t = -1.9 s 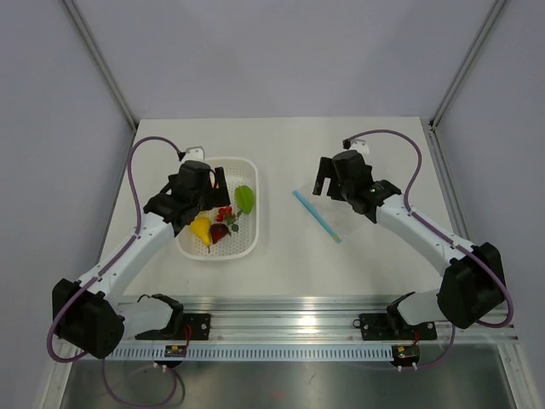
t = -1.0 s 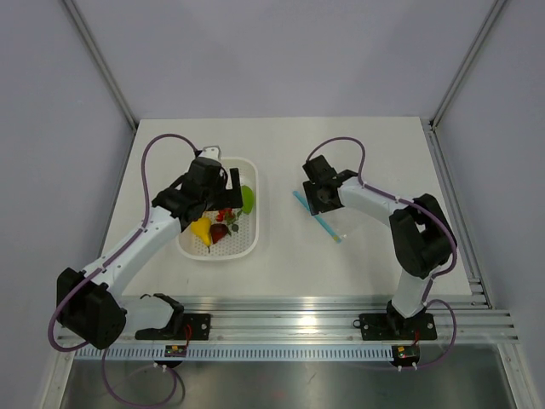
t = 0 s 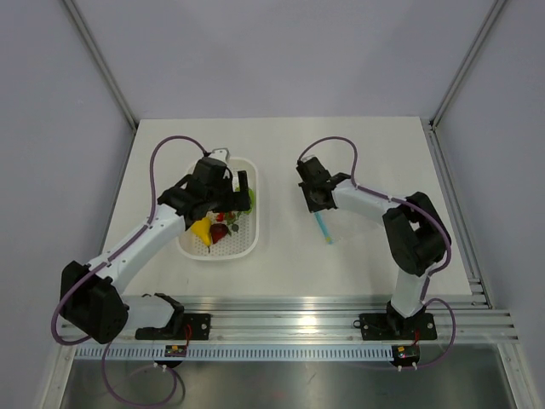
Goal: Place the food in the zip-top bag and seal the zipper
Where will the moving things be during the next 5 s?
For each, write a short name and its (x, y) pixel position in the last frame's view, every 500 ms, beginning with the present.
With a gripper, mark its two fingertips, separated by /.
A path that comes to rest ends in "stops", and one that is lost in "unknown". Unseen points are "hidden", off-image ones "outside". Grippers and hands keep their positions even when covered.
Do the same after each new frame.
clear zip-top bag with blue zipper: (340, 205) (325, 197) (320, 199) (316, 201) (314, 204) (312, 204) (312, 198) (310, 194) (302, 194) (303, 194) (306, 196)
robot's left gripper: (222, 203)/(250, 202) (270, 204)/(291, 200) (283, 200)/(296, 196) (291, 197)/(291, 197) (292, 196)/(292, 196) (288, 203)/(288, 203) (291, 191)/(291, 191) (284, 191)/(284, 191) (270, 191)/(279, 192) (264, 188)/(277, 190) (245, 185)/(258, 183)
robot's right gripper: (316, 206)/(316, 206) (302, 193)/(302, 193) (298, 194)/(298, 194) (298, 195)/(298, 195) (301, 195)/(303, 195) (297, 199)/(305, 198) (314, 182)/(314, 182) (323, 176)/(323, 176) (311, 181)/(311, 181) (307, 181)/(307, 181) (306, 182)/(306, 182)

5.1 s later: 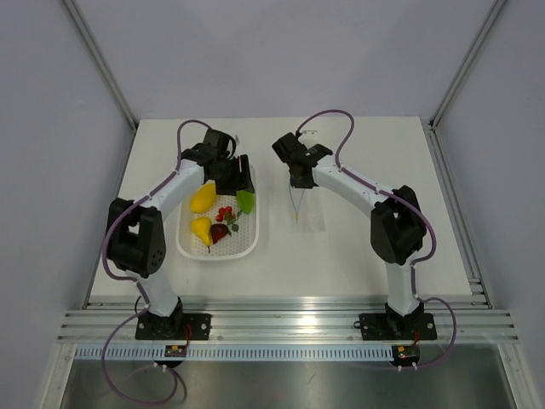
clear zip-top bag with blue zipper: (307, 197) (307, 202) (304, 202) (301, 199) (291, 179) (287, 193) (288, 205) (296, 197) (300, 196) stops
robot's left gripper: (237, 193)/(254, 191) (233, 193)/(250, 188) (270, 188)/(284, 183) (282, 192)/(290, 190) (265, 173)/(265, 173) (262, 190)/(262, 190) (261, 200)/(262, 200) (261, 197)/(276, 197) (267, 191)/(284, 190) (247, 180)/(265, 177) (232, 196)/(250, 190)
robot's right gripper: (306, 184)/(306, 184) (300, 187)/(300, 187) (297, 189)/(297, 189) (297, 185)/(297, 185) (304, 160)/(304, 160) (306, 187)/(306, 187) (309, 188)/(309, 188) (307, 185)/(307, 185) (304, 185)/(304, 185) stops

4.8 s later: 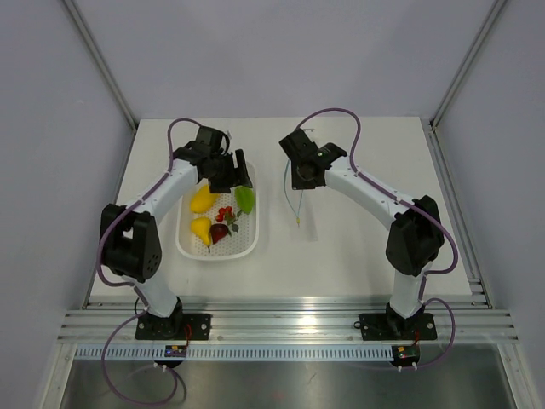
clear zip-top bag with blue zipper: (301, 197) (301, 199) (301, 199) (301, 199) (301, 199) (287, 195) (282, 195) (277, 194) (273, 187) (274, 189) (276, 191)
green starfruit: (244, 199) (244, 199) (244, 198) (246, 181) (263, 170) (266, 165) (264, 172) (260, 184) (272, 193) (275, 198) (277, 200)
robot's left gripper: (231, 191)/(251, 186) (233, 199)/(246, 193) (238, 195)/(245, 192) (233, 173)/(239, 171) (257, 166)/(262, 163) (260, 160)/(264, 157) (258, 168)/(262, 165) (254, 181)/(259, 178) (250, 178)/(269, 175) (224, 180)/(239, 176) (222, 211)/(238, 207)
robot's right gripper: (302, 186)/(302, 186) (301, 187)/(301, 187) (301, 187)/(301, 187) (301, 187)/(301, 187) (299, 187)/(299, 187) (281, 182)/(281, 182) (276, 184)/(276, 184) (272, 182)/(272, 182) (271, 170)/(271, 170) (278, 175)/(278, 175) (278, 176)/(278, 176)

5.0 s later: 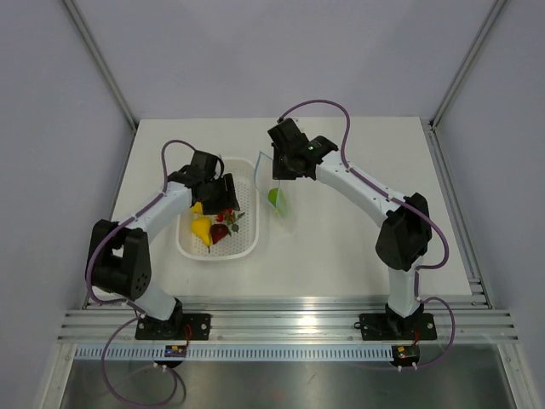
red cherry tomato sprig with leaves: (229, 218) (229, 218) (228, 213) (240, 178) (262, 173) (270, 191) (271, 200) (273, 204) stops
robot's left gripper: (223, 212)/(238, 208) (224, 219)/(235, 217) (230, 215)/(230, 215) (236, 174)/(236, 174) (266, 170)/(266, 170) (268, 185)/(269, 184) (253, 190)/(268, 186) (215, 202)/(234, 196) (190, 213)/(214, 205) (193, 219)/(216, 212) (194, 228)/(216, 222)

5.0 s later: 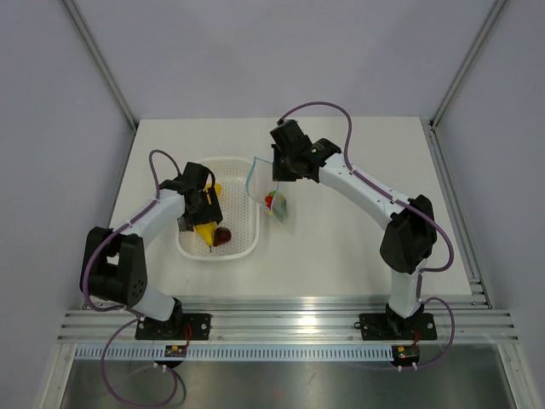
yellow pear: (205, 229) (205, 225) (227, 187) (256, 179) (263, 187) (274, 202) stops
dark red fruit: (221, 236) (224, 245) (224, 240) (224, 239) (225, 244) (224, 241) (225, 244) (225, 245) (226, 245) (226, 224) (241, 194)
robot's left gripper: (194, 229)/(216, 222) (198, 229)/(214, 224) (211, 180)/(226, 175) (257, 181)/(269, 177) (257, 184)/(271, 179) (249, 178)/(269, 174) (218, 175)/(237, 168) (207, 235)/(232, 230) (214, 246)/(236, 242) (217, 241)/(229, 240) (234, 188)/(245, 186)

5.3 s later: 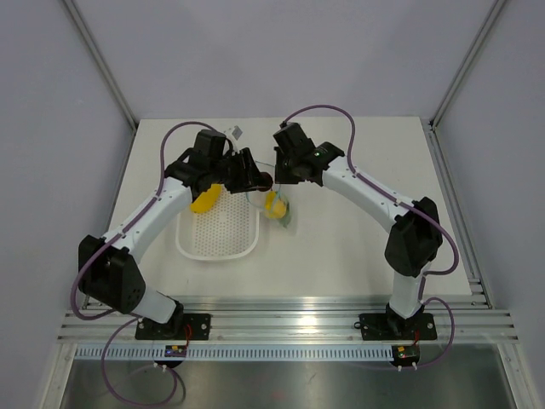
dark red fruit: (263, 181) (268, 187) (271, 191) (271, 191) (272, 193) (272, 193) (272, 193) (272, 193) (273, 192) stops
yellow mango: (205, 198) (205, 198) (205, 198) (205, 198) (206, 198) (208, 196) (216, 174) (246, 173) (263, 189) (264, 194) (264, 196)
robot's left gripper: (257, 187)/(267, 184) (254, 188)/(272, 183) (232, 174)/(249, 170) (201, 191)/(227, 189) (198, 191)/(223, 194) (199, 200)/(218, 202) (200, 174)/(219, 170) (250, 187)/(264, 182) (254, 191)/(271, 184) (245, 184)/(261, 179) (238, 189)/(255, 185)

